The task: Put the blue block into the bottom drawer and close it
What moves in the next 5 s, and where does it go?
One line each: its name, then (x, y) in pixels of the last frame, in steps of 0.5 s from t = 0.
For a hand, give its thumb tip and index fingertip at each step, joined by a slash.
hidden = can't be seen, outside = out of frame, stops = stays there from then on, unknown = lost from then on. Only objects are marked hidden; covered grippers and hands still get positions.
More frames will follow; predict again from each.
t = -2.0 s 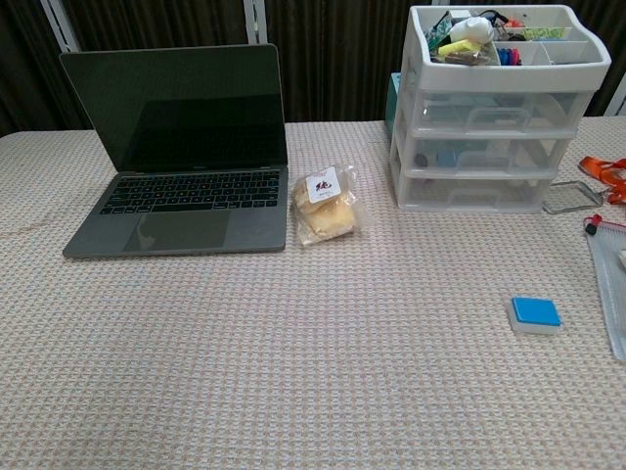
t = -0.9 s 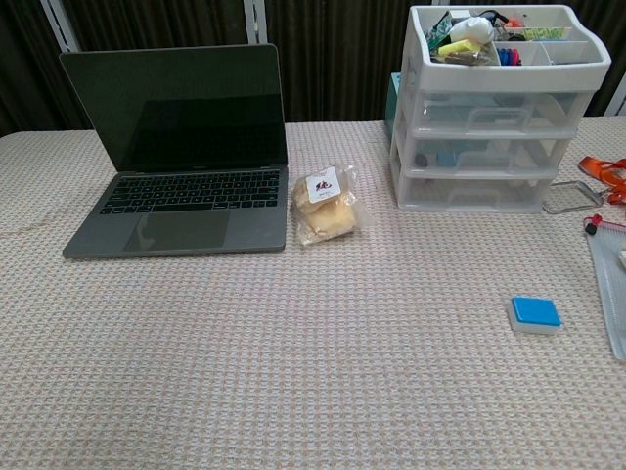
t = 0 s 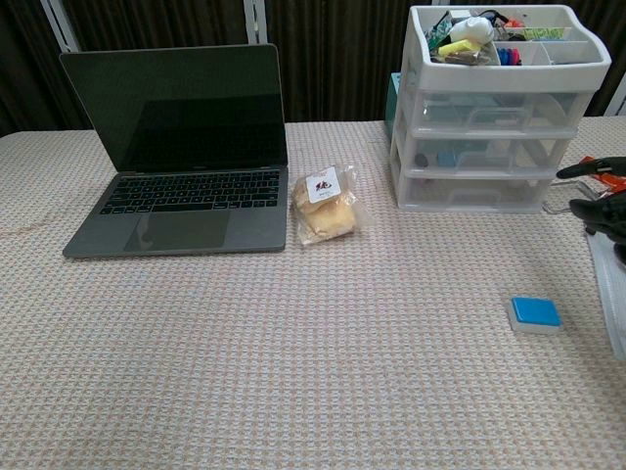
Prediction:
clear plastic drawer: (471, 183) (471, 183) (471, 183) (471, 183) (471, 183) (471, 183) (471, 182) (469, 179) (468, 180) (465, 184) (464, 195)
pink binder clip: (427, 181) (427, 181) (427, 181) (427, 181) (427, 181) (427, 181) (427, 179) (424, 176) (419, 176) (417, 179) (415, 189)
black and grey robot hand: (559, 175)/(571, 206) (499, 191)/(503, 202) (468, 196)/(467, 204) (457, 199)/(455, 208) (463, 193)/(465, 206) (475, 190)/(473, 202) (467, 187)/(463, 200) (464, 184)/(459, 195) (457, 187)/(449, 195) (455, 195)/(445, 201) (457, 208)/(444, 213)

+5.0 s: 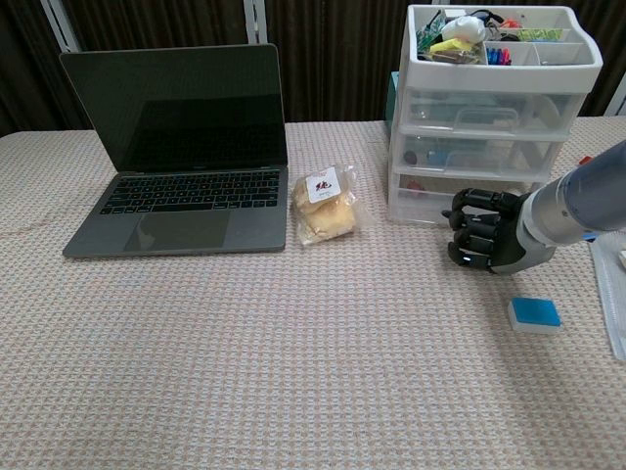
blue and white block: (534, 315) (534, 315) (534, 315) (534, 315) (534, 315) (534, 315) (534, 315) (536, 314) (530, 304) (525, 247) (522, 198)
clear plastic drawer: (464, 195) (460, 207) (463, 215) stops
small white ball: hidden (516, 215) (515, 215) (517, 228) (513, 241) (509, 242) (506, 242) (507, 242) (508, 242) (508, 242) (503, 237)
pink binder clip: (415, 189) (410, 201) (410, 209) stops
black and grey robot hand: (457, 208)/(444, 213) (454, 226)/(439, 230) (446, 237)/(445, 247) (461, 252)/(465, 257) (521, 279)/(511, 251) (562, 315)/(539, 259) (548, 327)/(533, 278) (546, 327)/(538, 294) (540, 316)/(533, 287) (534, 258)/(528, 231) (536, 205)/(532, 168)

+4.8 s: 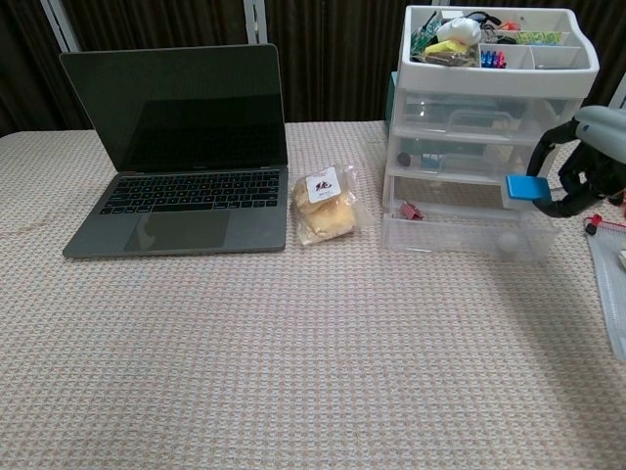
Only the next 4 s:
blue and white block: (526, 192) (515, 207) (510, 212) (510, 212) (510, 212) (509, 211) (505, 203) (499, 199) (498, 199)
clear plastic drawer: (466, 218) (466, 218) (467, 218) (467, 218) (467, 218) (465, 216) (462, 203) (459, 188) (459, 186)
small white ball: (508, 242) (497, 230) (485, 232) (456, 235) (442, 235) (448, 234) (459, 216) (458, 194) (460, 194)
pink binder clip: (411, 211) (412, 212) (413, 212) (413, 212) (413, 212) (412, 211) (411, 198) (414, 186) (415, 184)
black and grey robot hand: (536, 202)/(531, 175) (537, 210)/(533, 156) (533, 229)/(511, 171) (538, 260)/(485, 214) (531, 280)/(468, 250) (521, 282)/(460, 262) (535, 268)/(475, 243) (557, 249)/(502, 220) (566, 248)/(507, 213)

